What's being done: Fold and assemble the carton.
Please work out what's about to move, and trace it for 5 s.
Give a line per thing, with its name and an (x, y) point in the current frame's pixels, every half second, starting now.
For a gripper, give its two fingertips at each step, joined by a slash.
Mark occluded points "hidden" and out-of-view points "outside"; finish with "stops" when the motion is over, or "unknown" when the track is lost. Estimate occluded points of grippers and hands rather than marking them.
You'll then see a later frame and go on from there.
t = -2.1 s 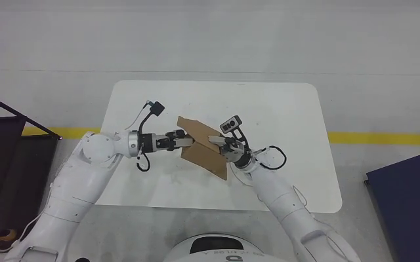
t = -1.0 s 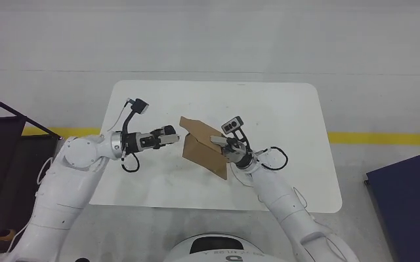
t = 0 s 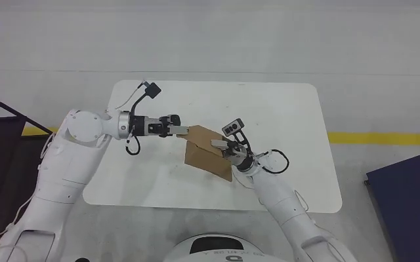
brown cardboard carton: (209, 152) (206, 151) (206, 150) (206, 151) (207, 152) (206, 152) (207, 151) (209, 151) (220, 156) (242, 162) (246, 161)
robot's left gripper: (182, 123)/(187, 132) (179, 135)/(186, 146) (180, 136)/(187, 146) (178, 128)/(181, 135) (186, 139)/(194, 148) (188, 137)/(197, 147) (167, 127)/(171, 134) (170, 134)/(169, 136) (166, 133)/(166, 133) (168, 135)/(170, 134) (170, 134)/(172, 134)
robot's right gripper: (211, 141)/(210, 141) (207, 139)/(207, 139) (209, 139)/(208, 139) (210, 140)/(210, 140) (210, 140)/(210, 140) (210, 141)/(210, 141) (210, 140)/(210, 140) (210, 139)/(210, 139) (204, 148)/(204, 148) (223, 161)/(223, 161) (219, 155)/(230, 158)

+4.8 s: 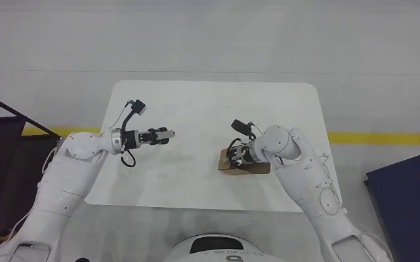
brown cardboard carton: (245, 161) (247, 160) (236, 159) (225, 160) (222, 160) (222, 160) (223, 159) (223, 156) stops
robot's left gripper: (170, 134)/(173, 134) (170, 135)/(173, 134) (172, 136)/(174, 136) (170, 136)/(170, 136) (168, 137)/(168, 137) (173, 139)/(174, 138) (173, 133)/(176, 132) (173, 133)/(177, 131) (173, 133)/(177, 131) (173, 133)/(177, 131) (176, 135)/(182, 133)
robot's right gripper: (223, 161)/(224, 161) (213, 151)/(240, 159) (204, 149)/(234, 154) (198, 158)/(216, 159) (203, 132)/(225, 139) (214, 125)/(240, 133) (215, 158)/(242, 151) (230, 166)/(242, 163) (242, 145)/(250, 144) (234, 164)/(247, 160) (238, 153)/(249, 152)

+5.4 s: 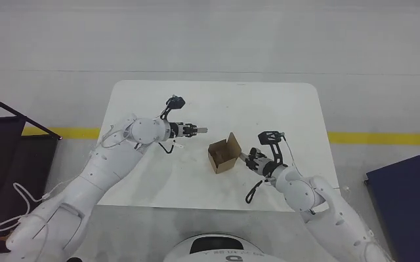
robot's left gripper: (184, 129)/(209, 131) (191, 136)/(215, 140) (191, 140)/(215, 145) (189, 142)/(213, 147) (190, 143)/(211, 146) (192, 146)/(213, 150) (192, 145)/(214, 149) (193, 144)/(215, 149) (193, 144)/(215, 149) (193, 145)/(216, 150) (194, 146)/(217, 152)
robot's right gripper: (237, 154)/(251, 152) (233, 173)/(247, 167) (231, 164)/(244, 161) (232, 148)/(246, 147) (234, 149)/(248, 149) (227, 152)/(239, 152) (224, 151)/(240, 150) (235, 153)/(246, 155) (231, 154)/(240, 155) (230, 152)/(240, 153) (227, 154)/(237, 155)

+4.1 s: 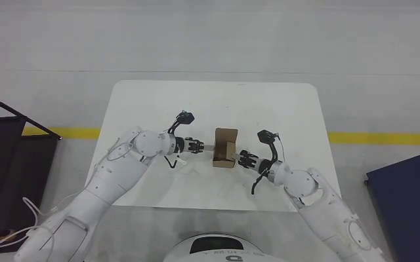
brown cardboard carton: (225, 149) (226, 148) (227, 148) (227, 147) (224, 147) (222, 146) (219, 145) (217, 146) stops
robot's left gripper: (193, 144)/(215, 149) (193, 146)/(216, 151) (195, 146)/(218, 152) (197, 143)/(221, 151) (198, 139)/(222, 150) (200, 139)/(223, 150) (207, 143)/(218, 148) (211, 144)/(217, 147) (214, 146)/(215, 146) (212, 143)/(214, 144) (192, 128)/(215, 133)
robot's right gripper: (231, 154)/(240, 155) (229, 152)/(239, 154) (228, 154)/(238, 155) (232, 154)/(234, 154) (233, 154)/(235, 154) (226, 154)/(228, 154) (228, 152)/(229, 152) (218, 149)/(231, 151) (219, 149)/(230, 150) (222, 146)/(235, 149) (230, 143)/(241, 147)

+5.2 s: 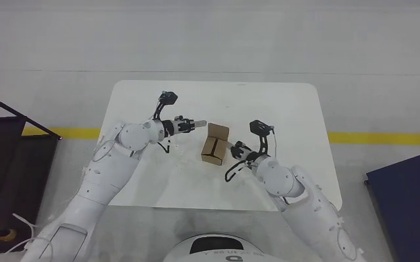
robot's left gripper: (185, 122)/(207, 123) (190, 122)/(212, 122) (192, 123)/(214, 123) (190, 125)/(212, 125) (188, 127)/(209, 128) (191, 133)/(214, 136) (187, 129)/(210, 131) (185, 130)/(208, 132) (183, 129)/(207, 131) (186, 132)/(210, 135) (188, 134)/(212, 137)
robot's right gripper: (225, 142)/(235, 146) (207, 155)/(224, 153) (195, 175)/(215, 167) (211, 148)/(227, 152) (219, 134)/(227, 141) (219, 136)/(229, 143) (222, 134)/(235, 143) (231, 129)/(222, 140) (227, 129)/(220, 138) (224, 127)/(217, 139) (234, 128)/(220, 137)

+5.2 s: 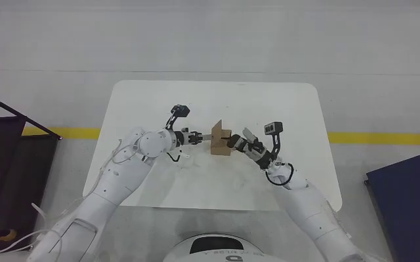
robot's right gripper: (246, 130)/(229, 137) (236, 129)/(229, 142) (230, 131)/(224, 144) (230, 140)/(227, 152) (228, 145)/(227, 156) (226, 148)/(227, 156) (223, 147)/(224, 155) (225, 147)/(226, 156) (224, 146)/(226, 155) (237, 137)/(238, 146) (228, 133)/(237, 142)

